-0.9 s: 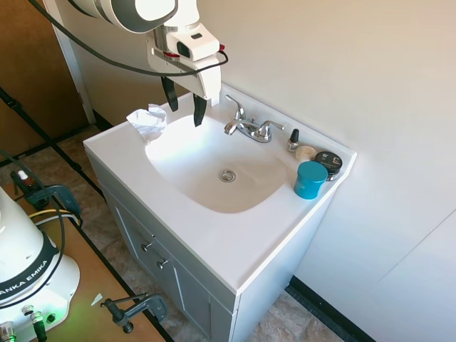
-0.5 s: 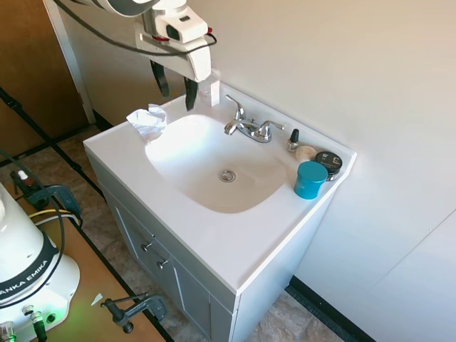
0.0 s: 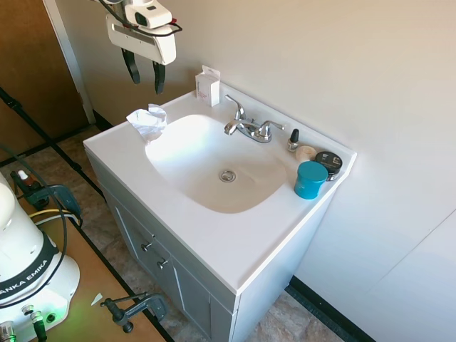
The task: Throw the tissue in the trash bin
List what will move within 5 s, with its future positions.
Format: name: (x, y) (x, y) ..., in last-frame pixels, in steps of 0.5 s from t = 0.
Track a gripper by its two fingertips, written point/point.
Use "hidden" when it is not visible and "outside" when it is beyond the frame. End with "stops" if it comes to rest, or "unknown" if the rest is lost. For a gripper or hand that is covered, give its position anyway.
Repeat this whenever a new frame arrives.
crumpled white tissue: (148, 122) (148, 122) (148, 122) (148, 122) (148, 121) (149, 120) (145, 112) (132, 95) (121, 91) (125, 104) (130, 118)
robot gripper with black fingers: (137, 83)/(159, 94) (137, 99)/(156, 108) (141, 107)/(158, 117) (144, 114)/(159, 123) (147, 115)/(157, 122) (150, 115)/(155, 119) (145, 105)/(149, 108) (130, 86)/(134, 89) (118, 83)/(123, 86) (122, 98)/(126, 99) (128, 112)/(132, 113)

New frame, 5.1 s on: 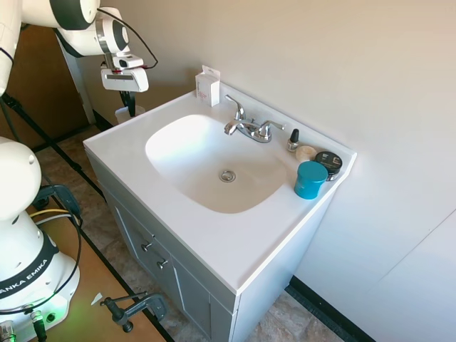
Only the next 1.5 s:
robot gripper with black fingers: (130, 116)/(133, 117) (128, 117)/(134, 117) (126, 111)/(136, 113) (122, 86)/(138, 89)

